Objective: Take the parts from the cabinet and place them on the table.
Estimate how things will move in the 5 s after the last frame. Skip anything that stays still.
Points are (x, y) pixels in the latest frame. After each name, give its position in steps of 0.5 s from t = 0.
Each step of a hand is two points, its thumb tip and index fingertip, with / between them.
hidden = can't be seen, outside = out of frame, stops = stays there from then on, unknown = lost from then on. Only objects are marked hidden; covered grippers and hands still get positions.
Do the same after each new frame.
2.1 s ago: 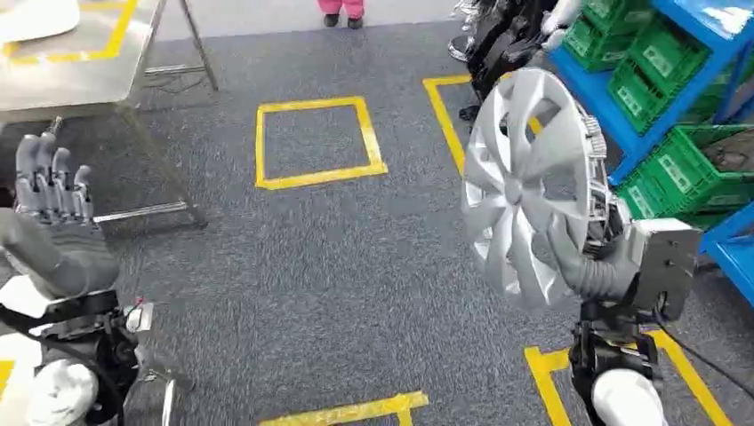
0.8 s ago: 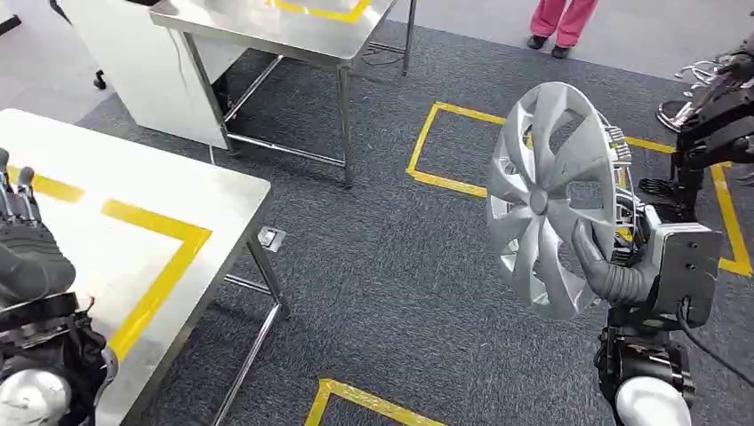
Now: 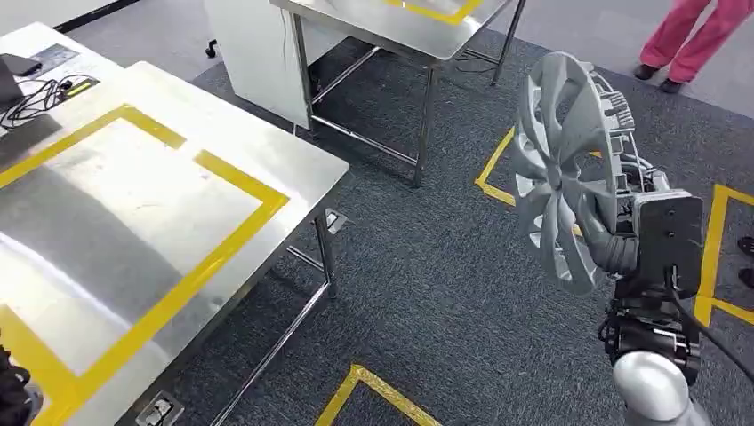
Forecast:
silver wheel hubcap: (568, 172) (599, 162) (601, 160) (587, 167) (531, 152) (509, 152) (497, 163) (493, 174) (495, 175) (500, 172) (493, 170)
left robot hand: outside outside outside (0, 206)/(0, 113) (0, 197)/(0, 107) (0, 185)/(12, 97) (0, 180)/(26, 94) (5, 180)/(37, 94) (10, 178)/(46, 89) (19, 174)/(60, 83) (48, 172)/(92, 86)
right robot hand: (586, 195)/(613, 174) (610, 182)/(635, 158) (608, 172)/(630, 149) (591, 176)/(615, 150) (533, 161)/(553, 136) (505, 164)/(525, 139) (482, 180)/(499, 155) (469, 194)/(483, 173) (470, 195)/(483, 177) (471, 192)/(487, 176) (458, 190)/(472, 173)

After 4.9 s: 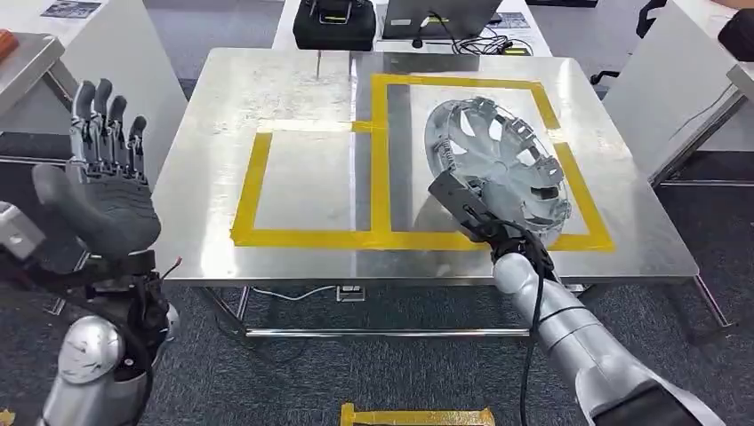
silver wheel hubcap: (498, 173) (474, 160) (447, 149) (436, 194) (436, 194) (436, 194) (436, 194) (436, 194) (435, 197) (433, 201) (432, 205)
left robot hand: (42, 172)/(86, 85) (72, 172)/(115, 91) (85, 169)/(126, 91) (86, 171)/(126, 92) (86, 173)/(127, 94) (73, 179)/(111, 98) (46, 185)/(77, 100) (11, 209)/(25, 117) (0, 241)/(0, 141) outside outside
right robot hand: (463, 193)/(477, 177) (438, 179)/(452, 161) (415, 167)/(431, 147) (392, 188)/(434, 146) (386, 154)/(432, 146) (423, 151)/(440, 136) (543, 145)/(531, 132) (692, 139)/(660, 133) outside outside outside

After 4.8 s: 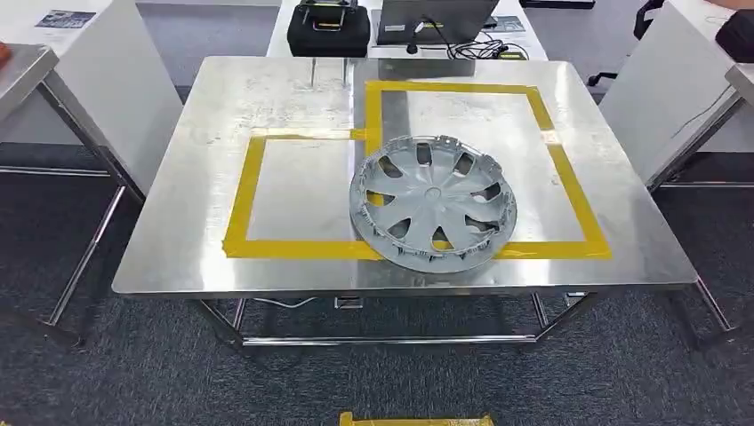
silver wheel hubcap: (432, 204) (432, 207) (431, 208) (431, 208) (431, 208) (438, 210) (435, 209) (446, 210) (461, 210) (444, 198) (414, 191)

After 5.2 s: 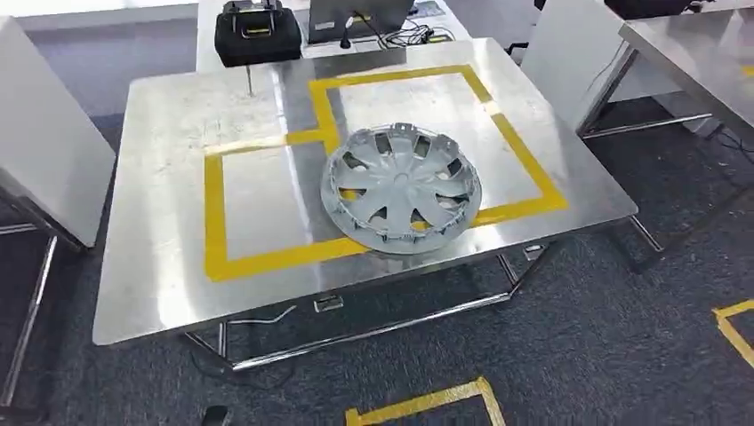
silver wheel hubcap: (402, 188) (369, 187) (305, 197) (237, 218) (176, 245) (111, 287) (55, 327) (20, 364) (0, 395) hidden hidden

